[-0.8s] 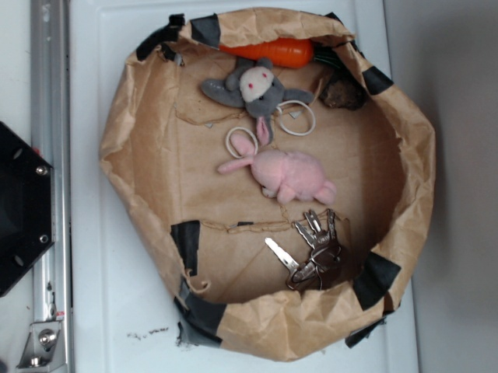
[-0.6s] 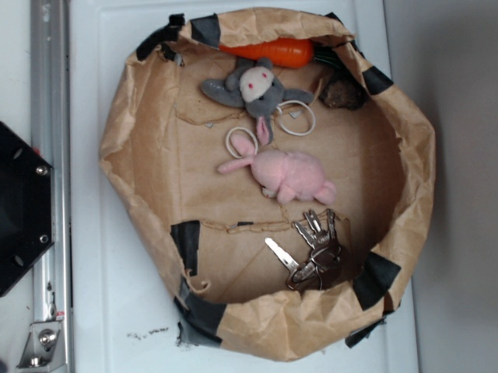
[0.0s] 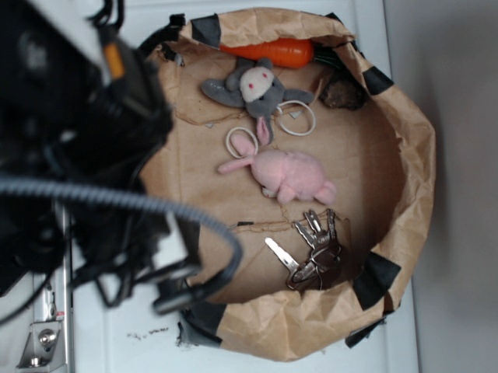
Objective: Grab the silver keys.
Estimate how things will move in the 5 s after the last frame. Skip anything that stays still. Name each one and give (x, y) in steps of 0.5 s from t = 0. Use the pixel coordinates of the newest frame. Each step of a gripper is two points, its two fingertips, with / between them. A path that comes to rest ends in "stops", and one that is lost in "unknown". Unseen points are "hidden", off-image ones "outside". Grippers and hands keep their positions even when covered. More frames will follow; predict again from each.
robot's right gripper: (126, 132)/(157, 241) (196, 114)/(238, 197) (196, 113)/(238, 197) (208, 125)/(249, 200) (225, 143)/(258, 213) (246, 165)/(279, 230) (246, 200)/(277, 266) (262, 220)/(295, 286) (287, 231)/(318, 294) (307, 246)/(326, 280) (307, 238)/(319, 258)

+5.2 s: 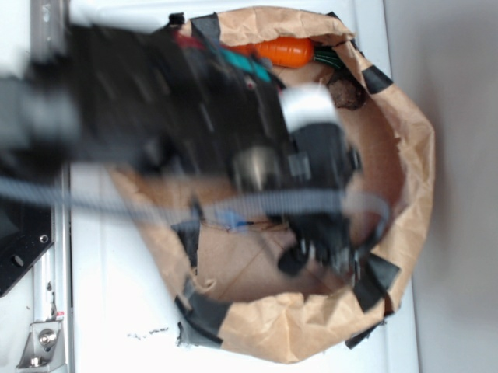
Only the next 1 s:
robot's right gripper: (306, 206)/(321, 225) (254, 139)/(275, 166) (240, 168)/(258, 196)

